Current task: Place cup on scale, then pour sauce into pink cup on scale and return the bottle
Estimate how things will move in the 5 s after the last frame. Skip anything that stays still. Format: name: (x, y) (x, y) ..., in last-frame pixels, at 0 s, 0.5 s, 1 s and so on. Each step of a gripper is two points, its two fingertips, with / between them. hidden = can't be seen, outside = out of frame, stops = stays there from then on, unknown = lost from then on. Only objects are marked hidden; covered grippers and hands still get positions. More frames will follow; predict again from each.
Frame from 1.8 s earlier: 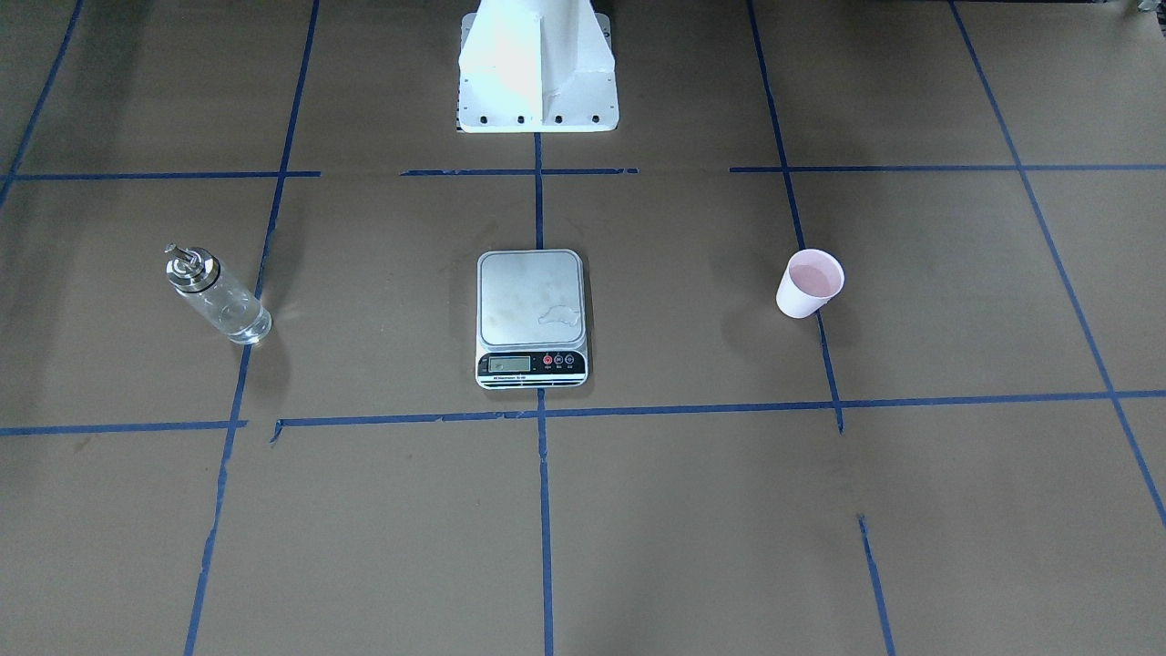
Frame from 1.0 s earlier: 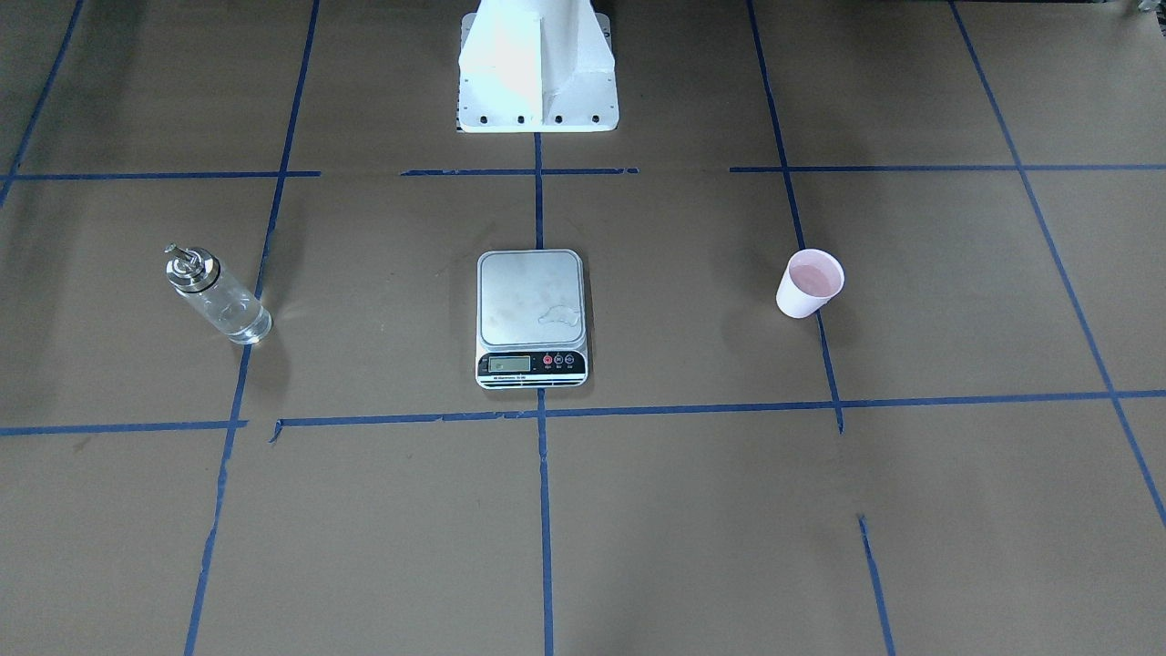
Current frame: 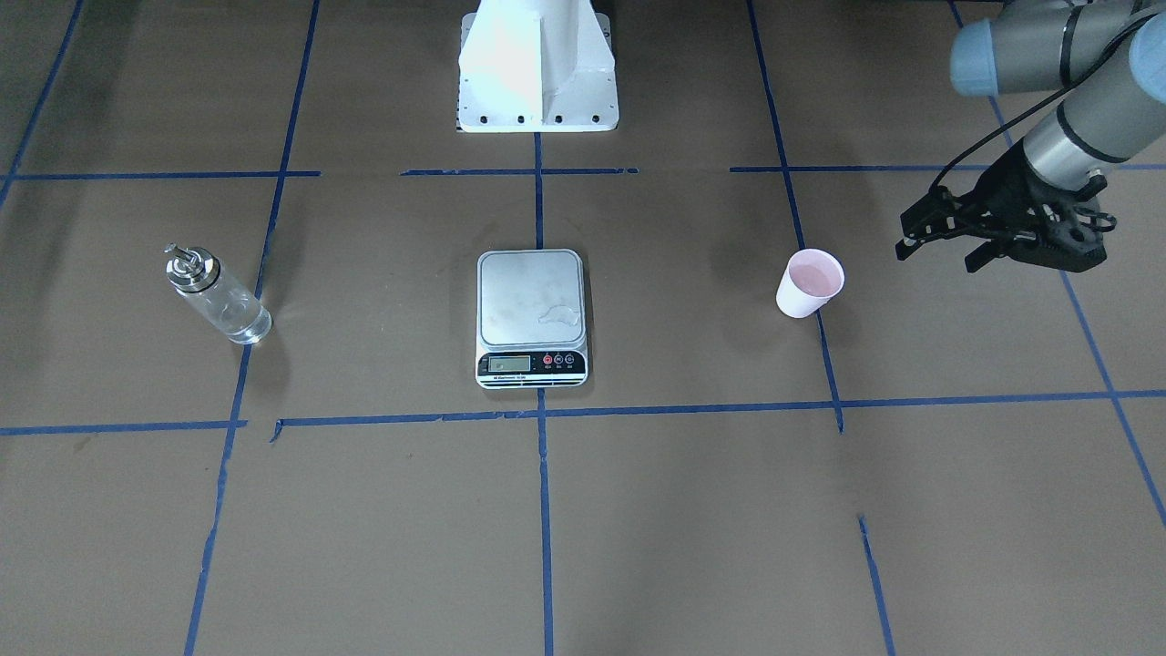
pink cup: (809, 284) (809, 284) (791, 286) (736, 290) (680, 294) (620, 293) (542, 278) (526, 281) (526, 286) stops
robot's left gripper: (958, 269)/(895, 257) (906, 283)/(845, 271) (863, 286)/(808, 274) (831, 286)/(810, 281) (759, 298)/(757, 298) (602, 278)/(599, 278) (560, 273)/(558, 273) (549, 275)/(546, 275) (550, 278)/(546, 278) (555, 267)/(542, 267) (587, 236)/(542, 232)

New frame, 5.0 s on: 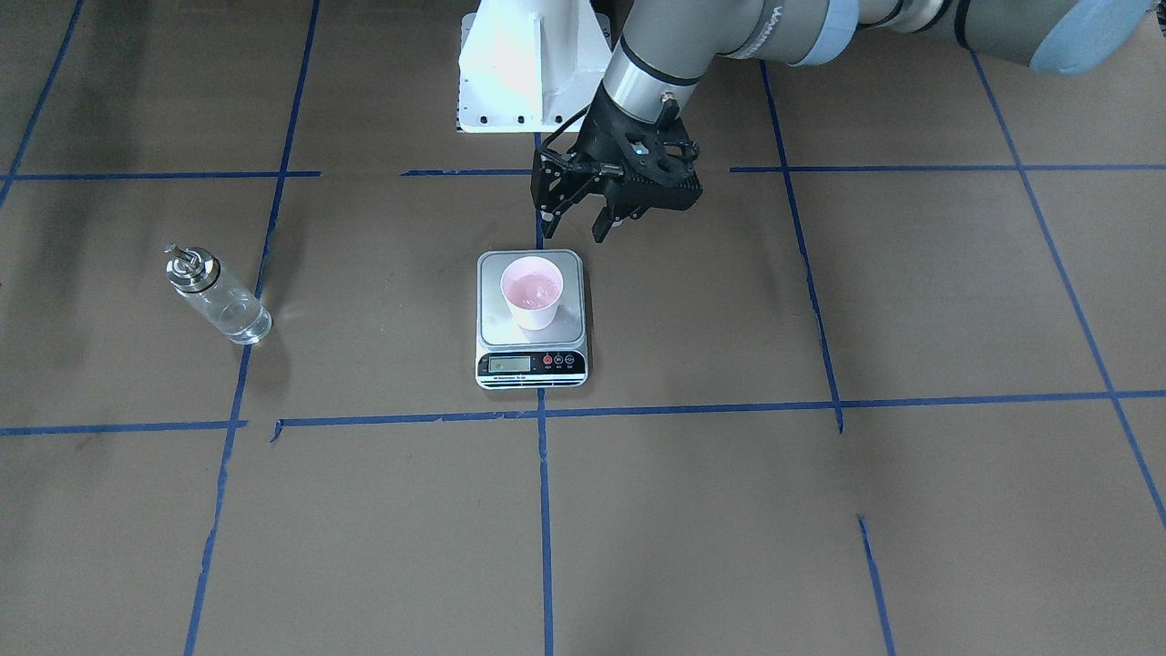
robot's left gripper: (591, 236)/(545, 232) (613, 239)/(565, 234) (618, 242)/(571, 238) (622, 246)/(574, 241) (649, 261)/(601, 257) (679, 276)/(631, 273) (693, 284)/(645, 281) stops
robot's right gripper: outside (130, 227)/(81, 254) (203, 181)/(154, 208) (271, 209)/(212, 227) (269, 232)/(207, 239) (264, 247)/(200, 252) (278, 261)/(213, 265) (258, 280)/(192, 281) (249, 294)/(181, 293) (256, 300)/(189, 299) (252, 313)/(184, 310)

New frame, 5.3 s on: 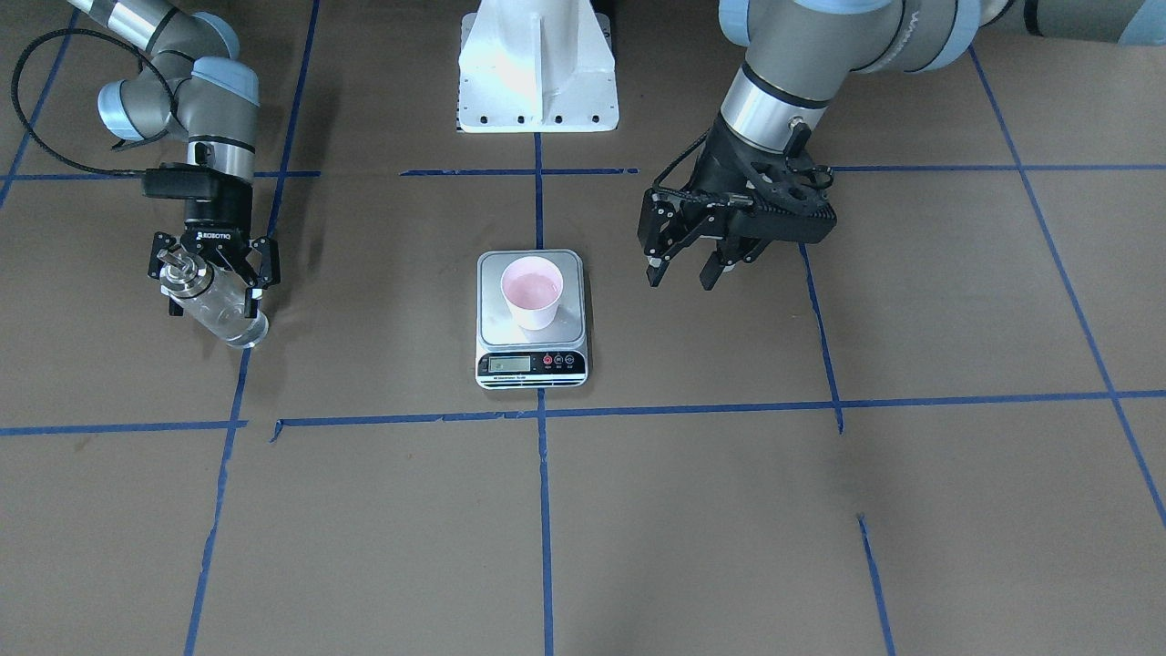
clear glass bottle with metal spout: (213, 301) (211, 302) (222, 304) (244, 306) (290, 309) (340, 305) (378, 301) (404, 293) (414, 285) stops
robot's left gripper: (701, 284)/(652, 280) (701, 281)/(651, 277) (701, 275)/(651, 271) (702, 266)/(651, 261) (736, 268)/(685, 262) (853, 292)/(800, 284) (948, 301)/(890, 292) (954, 301)/(896, 291) (952, 298)/(894, 287) (949, 295)/(890, 284) (946, 292)/(887, 280)
robot's right gripper: (249, 318)/(181, 315) (254, 328)/(187, 325) (255, 341)/(205, 339) (277, 343)/(222, 342) (322, 350)/(265, 348) (354, 350)/(299, 345) (385, 343)/(341, 335) (402, 326)/(376, 316) (402, 321)/(388, 308) (400, 320)/(393, 305) (394, 316)/(399, 299)

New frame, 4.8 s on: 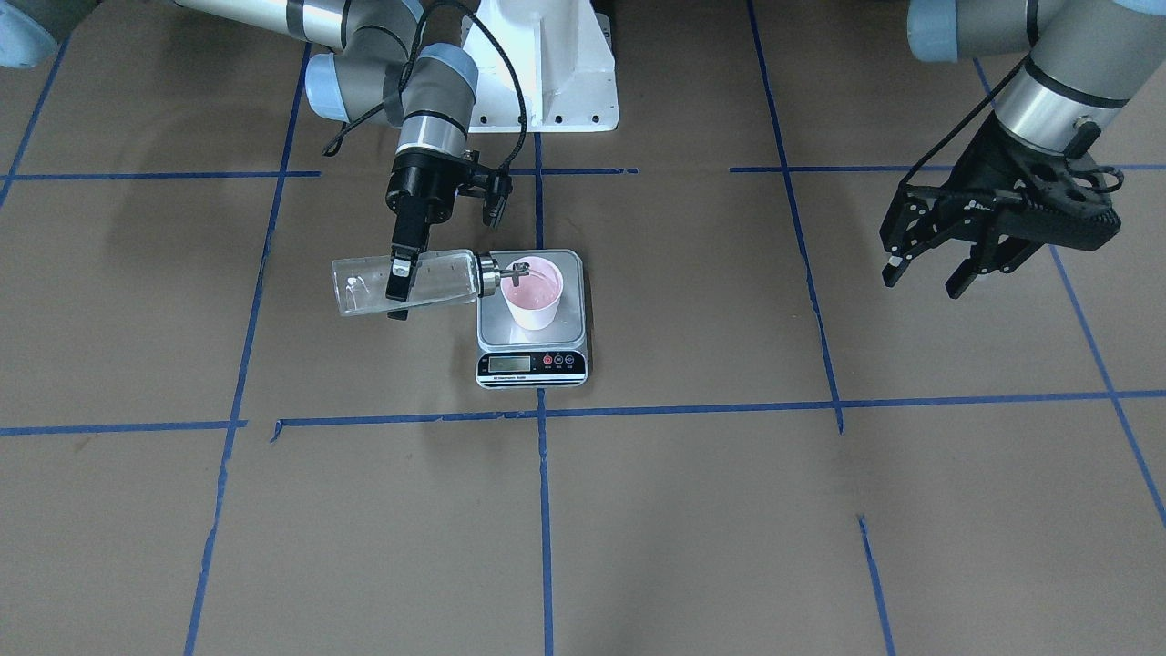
clear glass bottle with metal spout: (417, 281) (417, 277) (417, 274) (416, 271) (409, 268) (403, 264) (412, 264) (396, 262) (346, 264) (285, 269) (247, 276)
robot's left gripper: (947, 293)/(888, 282) (945, 290)/(886, 279) (944, 290)/(885, 278) (944, 289)/(884, 278) (938, 282)/(879, 269) (936, 274)/(877, 261) (933, 268)/(873, 254) stops
robot's right gripper: (397, 318)/(396, 302) (391, 314)/(400, 297) (389, 311)/(401, 294) (393, 307)/(404, 289) (391, 303)/(391, 282) (394, 307)/(376, 287) (411, 308)/(375, 296) (430, 301)/(380, 300) (361, 298)/(305, 299) (309, 303)/(256, 303) (281, 317)/(230, 315)

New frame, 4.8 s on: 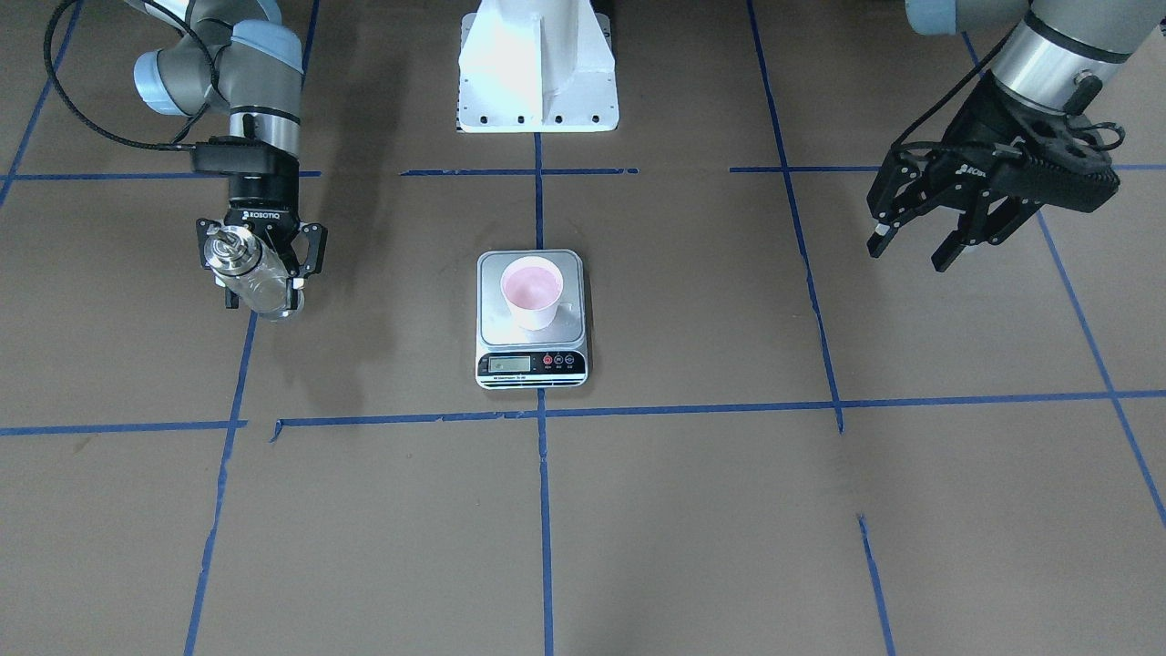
clear glass bottle with metal spout: (251, 272) (241, 282) (232, 291) (241, 286) (248, 282) (254, 278) stops
robot's left gripper: (933, 266)/(873, 253) (932, 264)/(872, 250) (933, 257)/(872, 243) (933, 255)/(873, 241) (934, 255)/(874, 242) (934, 255)/(873, 242) (933, 256)/(873, 243) (934, 255)/(874, 242) (938, 262)/(879, 249) (978, 286)/(918, 270) (999, 294)/(940, 276)
robot's right gripper: (292, 308)/(240, 308) (273, 323)/(224, 321) (266, 326)/(217, 322) (277, 322)/(228, 319) (286, 314)/(238, 312) (304, 294)/(237, 291) (292, 265)/(227, 268) (298, 247)/(234, 252) (224, 225)/(161, 236) (159, 231)/(96, 242) (97, 271)/(43, 281)

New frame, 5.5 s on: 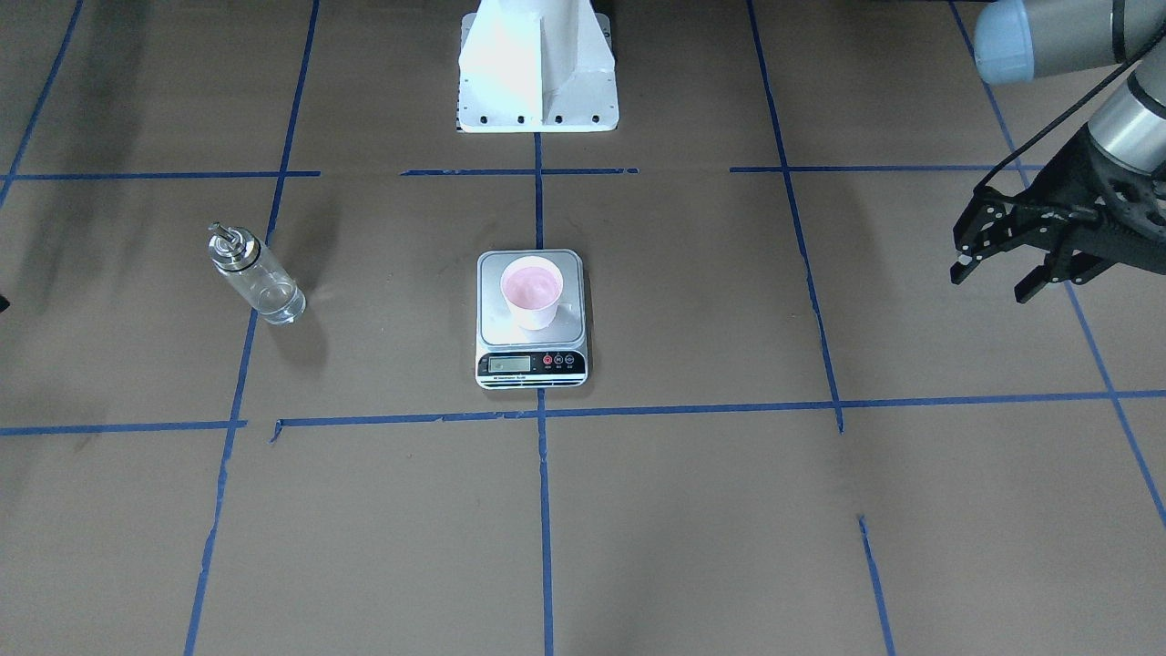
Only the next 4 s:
robot's left gripper: (1029, 301)/(969, 283) (1086, 307)/(1027, 286) (1146, 295)/(1083, 274) outside outside outside outside outside outside

